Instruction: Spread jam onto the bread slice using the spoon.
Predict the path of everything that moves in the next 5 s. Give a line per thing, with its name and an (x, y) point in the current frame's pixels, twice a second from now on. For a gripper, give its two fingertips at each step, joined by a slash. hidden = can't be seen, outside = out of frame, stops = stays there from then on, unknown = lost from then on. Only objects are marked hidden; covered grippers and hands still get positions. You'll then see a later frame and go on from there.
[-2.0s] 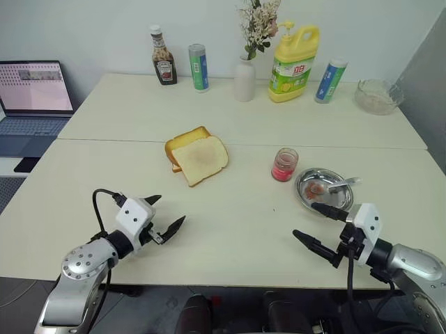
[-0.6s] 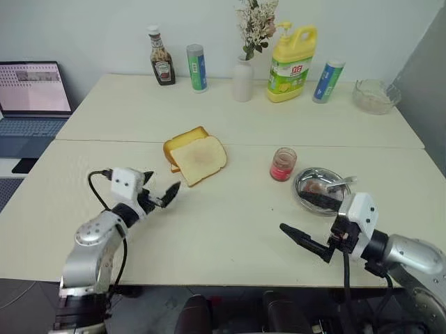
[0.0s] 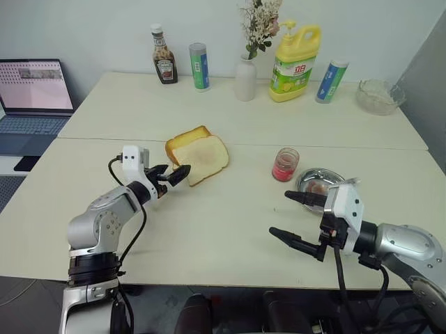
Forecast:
white bread slice: (200, 160) (204, 161) (202, 171) (231, 237) (232, 232) stops
left gripper: (169, 165)/(190, 166) (190, 170)/(194, 167) (191, 184)/(194, 182) (210, 238)/(213, 237) (206, 226)/(210, 231) (197, 212)/(207, 227) (195, 186)/(208, 212) (241, 173)/(246, 213) (256, 170)/(259, 210) (254, 170)/(257, 209) (252, 170)/(255, 209)
right gripper: (284, 193)/(269, 230) (281, 196)/(265, 233) (280, 194)/(264, 232) (295, 203)/(283, 241) (290, 215)/(280, 255) (288, 216)/(278, 256) (313, 196)/(295, 223) (379, 183)/(355, 183) (353, 177)/(352, 172) (354, 175)/(353, 169) (355, 173)/(354, 166)

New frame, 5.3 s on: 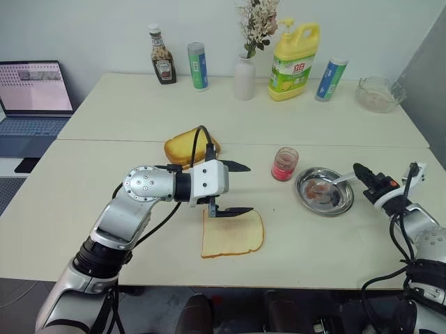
metal spoon: (335, 182) (325, 168) (311, 153) (297, 143) (287, 154) (285, 158) (287, 157) (289, 156) (291, 151) (292, 145) (294, 144)
left gripper: (251, 170)/(254, 208) (247, 165)/(254, 201) (243, 158)/(255, 190) (239, 152)/(255, 182) (240, 156)/(255, 186) (240, 159)/(254, 189) (238, 161)/(253, 191) (237, 163)/(251, 193) (235, 165)/(249, 195) stops
right gripper: (356, 172)/(354, 164) (342, 155)/(340, 148) (322, 136)/(319, 129) (300, 125)/(296, 118) (286, 139)/(283, 136) (285, 144)/(281, 141) (291, 143)/(288, 139) (297, 142)/(294, 136) (302, 137)/(298, 129) (305, 131)/(302, 124) (309, 130)/(307, 123)

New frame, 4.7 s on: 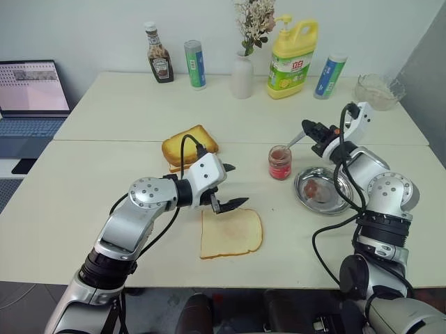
metal spoon: (292, 143) (295, 145) (298, 146) (298, 145) (297, 140) (295, 136) (249, 183) (233, 208) (234, 204) (238, 196) (236, 210)
left gripper: (236, 168)/(249, 198) (236, 168)/(249, 198) (235, 168)/(248, 198) (235, 167)/(247, 197) (231, 165)/(243, 196) (226, 164)/(238, 196) (200, 198)/(210, 232) (189, 211)/(199, 246) (194, 207)/(203, 242) (199, 205)/(207, 240) (197, 203)/(205, 239)
right gripper: (305, 129)/(302, 122) (312, 131)/(309, 123) (321, 130)/(318, 123) (321, 130)/(319, 123) (322, 126)/(320, 118) (321, 122)/(319, 113) (261, 160)/(257, 153) (233, 185)/(229, 180) (233, 183)/(228, 179) (242, 172)/(238, 166) (246, 188)/(242, 182)

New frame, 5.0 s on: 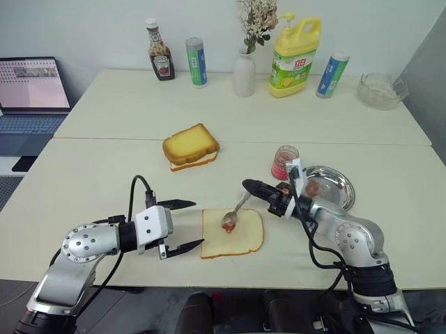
metal spoon: (236, 210) (240, 215) (242, 220) (241, 232) (235, 229) (228, 226) (240, 232) (253, 214) (251, 208) (256, 200) (247, 228)
left gripper: (197, 203)/(205, 239) (196, 203)/(204, 239) (197, 203)/(205, 239) (198, 204)/(206, 239) (198, 205)/(206, 240) (198, 206)/(206, 241) (199, 208)/(207, 244) (200, 208)/(208, 244) (202, 211)/(208, 247) (207, 216)/(209, 255) (206, 210)/(208, 249)
right gripper: (246, 188)/(242, 182) (259, 198)/(254, 192) (261, 205)/(256, 199) (261, 216)/(257, 211) (254, 213)/(250, 207) (247, 209)/(243, 203) (259, 214)/(254, 207) (272, 197)/(268, 191) (270, 194)/(265, 187) (275, 185)/(270, 179) (266, 209)/(261, 203)

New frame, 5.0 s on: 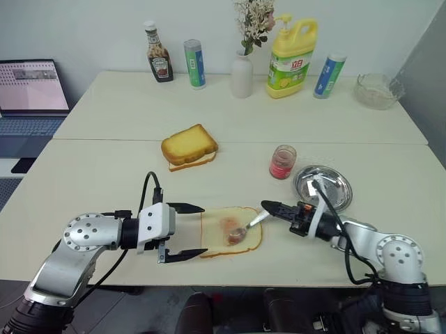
metal spoon: (247, 228) (244, 209) (252, 202) (310, 188) (348, 183) (350, 183) (351, 187) (344, 188) (337, 188) stops
left gripper: (206, 210)/(208, 249) (202, 207)/(206, 245) (206, 203)/(210, 241) (240, 188)/(243, 228) (262, 179)/(264, 220) (264, 178)/(266, 219) (266, 177)/(267, 217) (264, 176)/(266, 216) (263, 175)/(266, 215) (253, 171)/(257, 209) (191, 184)/(201, 216)
right gripper: (266, 209)/(261, 203) (263, 193)/(259, 186) (273, 184)/(269, 177) (336, 176)/(333, 168) (374, 175)/(371, 167) (375, 175)/(371, 168) (373, 183)/(371, 176) (371, 183)/(365, 173) (369, 183)/(359, 169) (368, 177)/(361, 166) (345, 183)/(330, 202)

